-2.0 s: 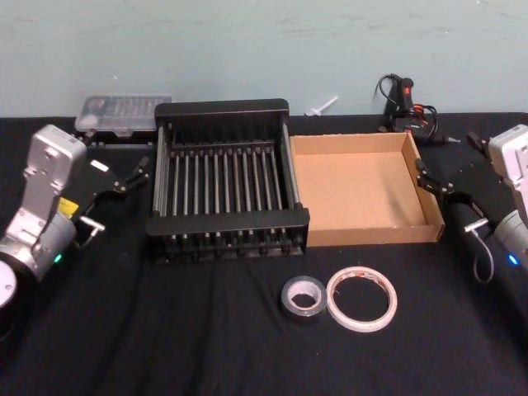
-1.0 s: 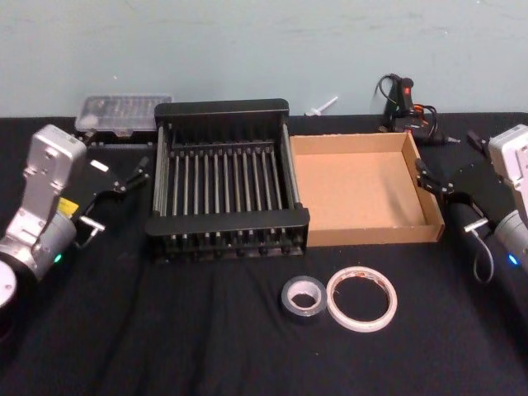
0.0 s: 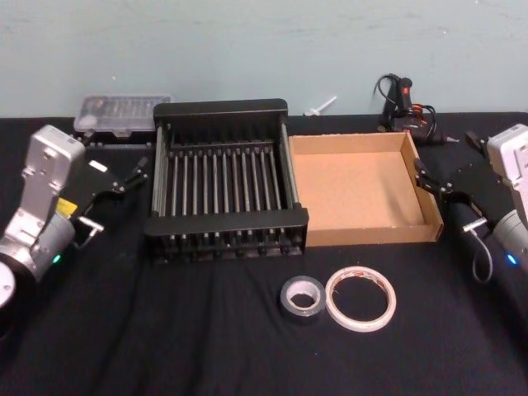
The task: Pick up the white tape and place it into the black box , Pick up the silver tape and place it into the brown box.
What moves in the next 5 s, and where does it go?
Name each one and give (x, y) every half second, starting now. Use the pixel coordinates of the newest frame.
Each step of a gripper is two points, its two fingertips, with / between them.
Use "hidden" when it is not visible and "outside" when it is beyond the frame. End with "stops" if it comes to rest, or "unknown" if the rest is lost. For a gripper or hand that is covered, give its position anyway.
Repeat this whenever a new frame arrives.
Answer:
robot's right gripper: (419, 159)/(467, 136) (416, 162)/(463, 139) (410, 177)/(457, 154) (388, 217)/(432, 193) (369, 262)/(410, 235) (365, 284)/(403, 256) (363, 290)/(401, 263) (361, 293)/(399, 266) (362, 292)/(398, 267) (370, 285)/(390, 272) (380, 281)/(385, 278)

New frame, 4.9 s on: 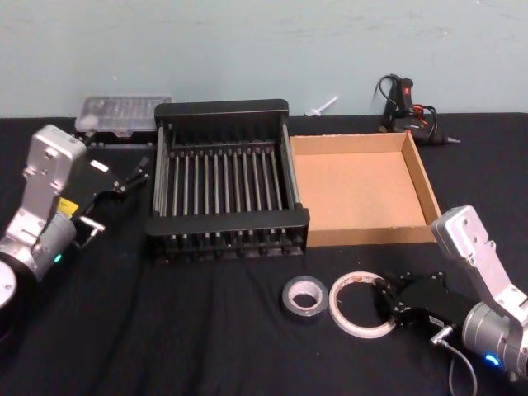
white tape roll: (364, 304) (367, 299) (380, 259) (389, 197) (361, 151) (312, 126) (273, 131) (248, 146) (243, 173) (244, 183) (244, 183)
robot's right gripper: (379, 281)/(385, 277) (383, 275)/(388, 272) (398, 235)/(403, 232) (411, 175)/(416, 172) (390, 122)/(395, 118) (332, 98)/(337, 95) (277, 107)/(281, 103) (258, 128)/(262, 124) (256, 128)/(262, 122) (247, 133)/(269, 114) (241, 140)/(276, 109)

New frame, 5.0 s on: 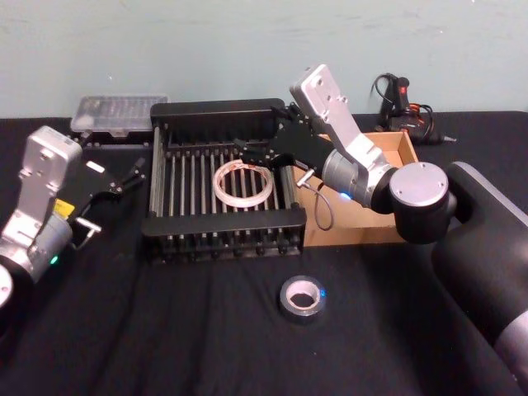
robot's right gripper: (241, 140)/(276, 109) (247, 134)/(283, 104) (287, 133)/(325, 105) (331, 171)/(370, 145) (331, 237)/(367, 208) (315, 275)/(348, 243) (305, 289)/(337, 255) (301, 291)/(332, 258) (299, 291)/(331, 258) (301, 289)/(329, 259) (308, 281)/(322, 266)

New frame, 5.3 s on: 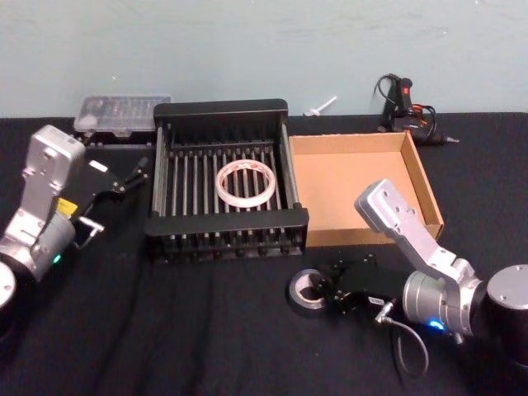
silver tape roll: (310, 293) (309, 293) (309, 288) (333, 252) (352, 211) (361, 162) (356, 136) (347, 139) (350, 150) (350, 163) (349, 170)
robot's right gripper: (313, 277)/(320, 270) (314, 277)/(320, 271) (316, 270)/(321, 264) (340, 236)/(346, 231) (363, 195)/(369, 191) (374, 145)/(381, 141) (369, 123)/(376, 120) (359, 128)/(366, 126) (358, 140)/(365, 138) (357, 140)/(365, 138) (347, 143)/(373, 135)

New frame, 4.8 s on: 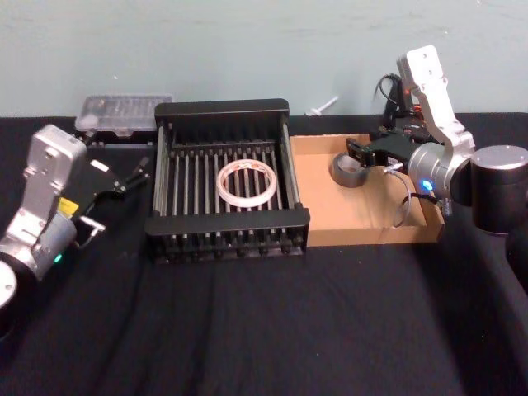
robot's right gripper: (351, 142)/(369, 136) (342, 144)/(378, 133) (340, 146)/(380, 133) (349, 142)/(390, 126) (362, 145)/(406, 123) (364, 157)/(409, 135) (364, 160)/(408, 139) stops

